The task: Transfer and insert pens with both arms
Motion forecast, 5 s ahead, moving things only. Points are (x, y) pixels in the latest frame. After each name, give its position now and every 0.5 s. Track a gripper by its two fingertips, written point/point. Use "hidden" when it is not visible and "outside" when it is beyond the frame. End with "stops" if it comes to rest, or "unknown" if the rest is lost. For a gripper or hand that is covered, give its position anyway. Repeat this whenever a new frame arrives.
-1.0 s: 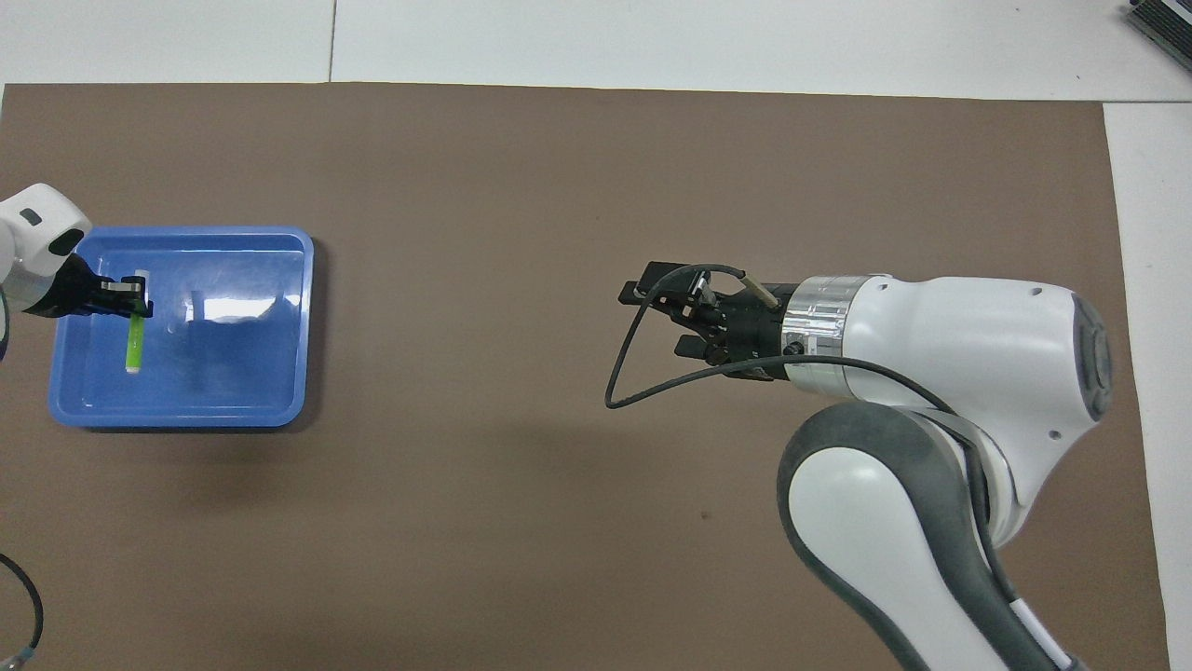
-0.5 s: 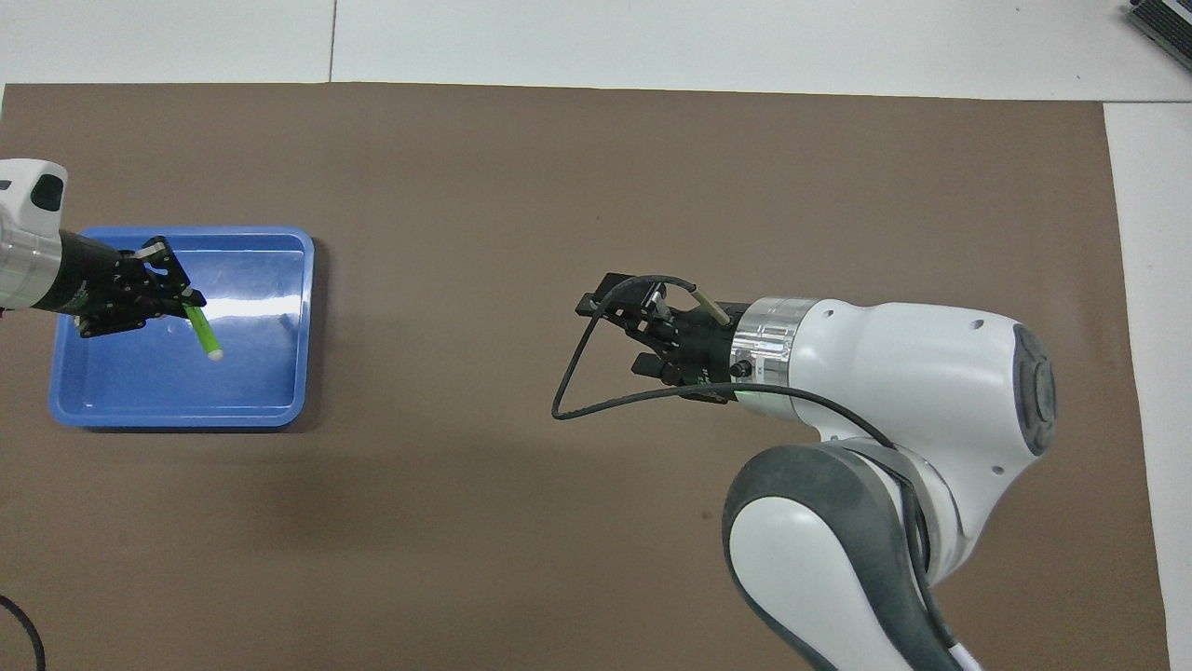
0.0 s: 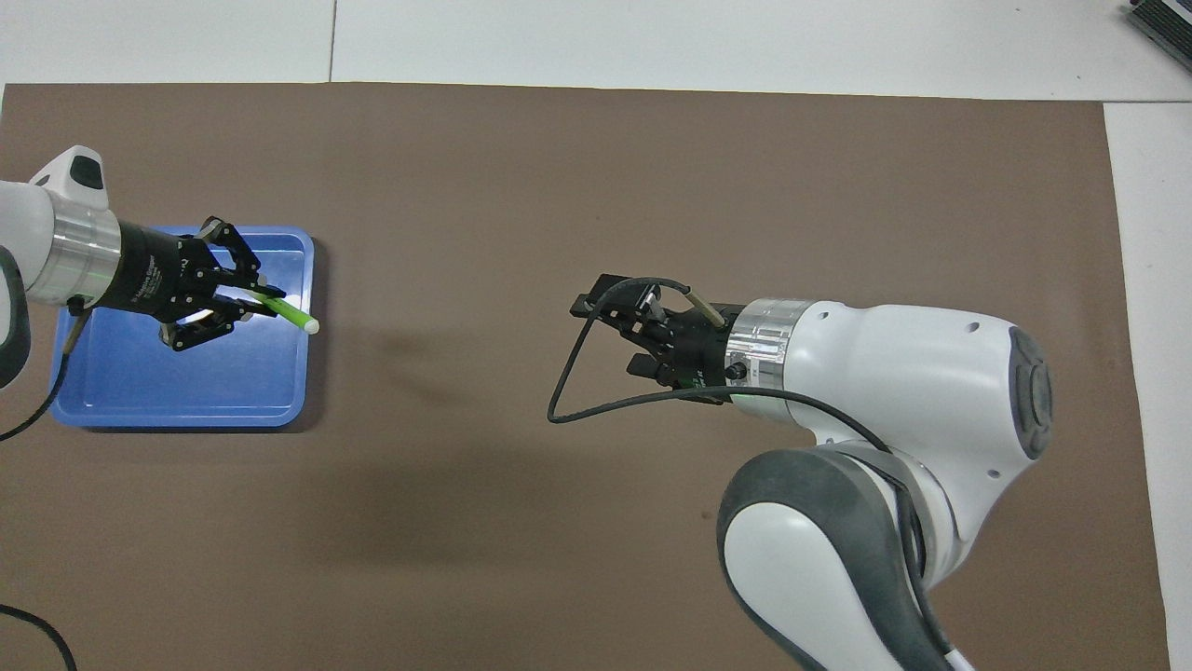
green pen: (283, 309) (340, 316) (387, 330) (403, 341) (403, 346) (399, 350) (399, 350) (398, 350) (396, 350) (407, 347) (529, 329)
robot's left gripper: (277, 292)/(271, 306) (335, 298)/(332, 314) (373, 322)/(372, 339) (386, 334)/(385, 350) (392, 339)/(390, 356) (391, 341)/(389, 358) (390, 341)/(389, 358) (389, 341)/(387, 358) (388, 341)/(387, 358) (380, 305)/(372, 392) (367, 314)/(338, 402)
robot's right gripper: (629, 361)/(577, 307) (586, 350)/(541, 297) (467, 395)/(408, 353) (445, 384)/(384, 352) (426, 359)/(388, 339) (433, 341)/(403, 325) (431, 345)/(400, 328) (422, 341)/(407, 333) (422, 341)/(408, 333) (434, 338)/(420, 330) (545, 308)/(532, 303)

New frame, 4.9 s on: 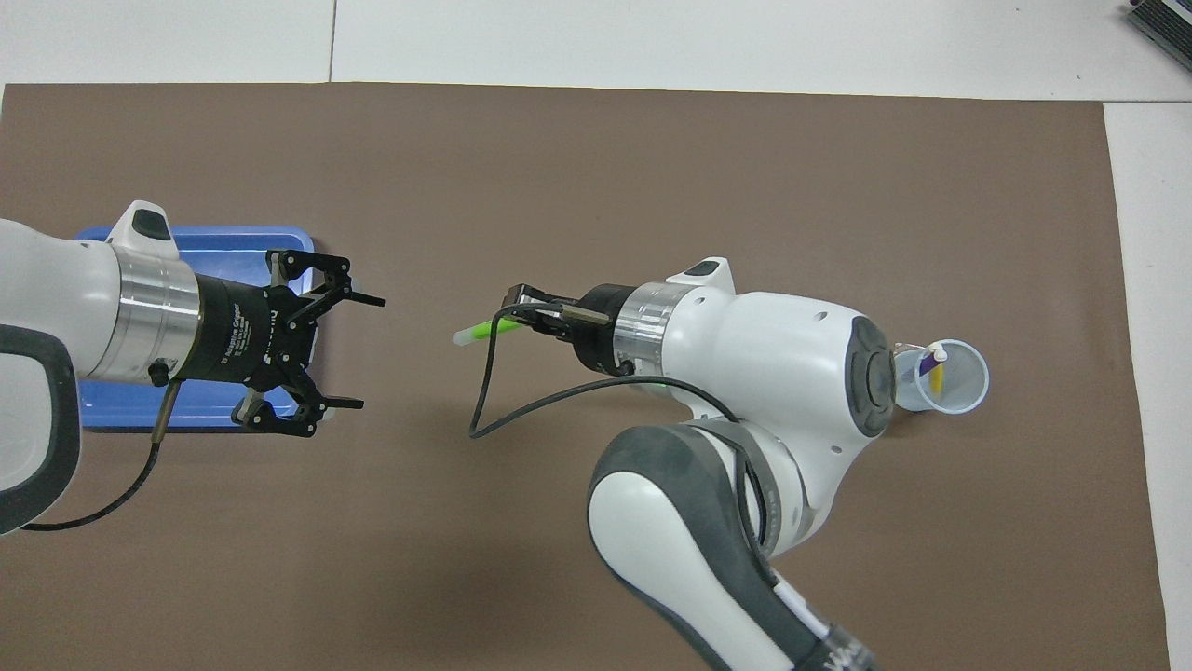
green pen: (492, 328) (684, 333) (913, 361) (954, 369) (935, 379) stops
robot's left gripper: (373, 304)/(354, 397) (286, 343)/(225, 408) (149, 338)/(77, 391) (135, 330)/(55, 379) (133, 296)/(39, 336) (93, 299)/outside (105, 301)/outside (123, 296)/(12, 302) (126, 295)/(18, 304) stops
robot's right gripper: (522, 311)/(508, 306) (699, 310)/(686, 310) (924, 330)/(910, 335) (968, 331)/(955, 338) (943, 341)/(929, 349) (969, 323)/(915, 353) (1016, 325)/(946, 362) (1083, 345)/(1002, 384) (1101, 360)/(1012, 389) (1086, 359)/(996, 383) (1076, 352)/(987, 374)

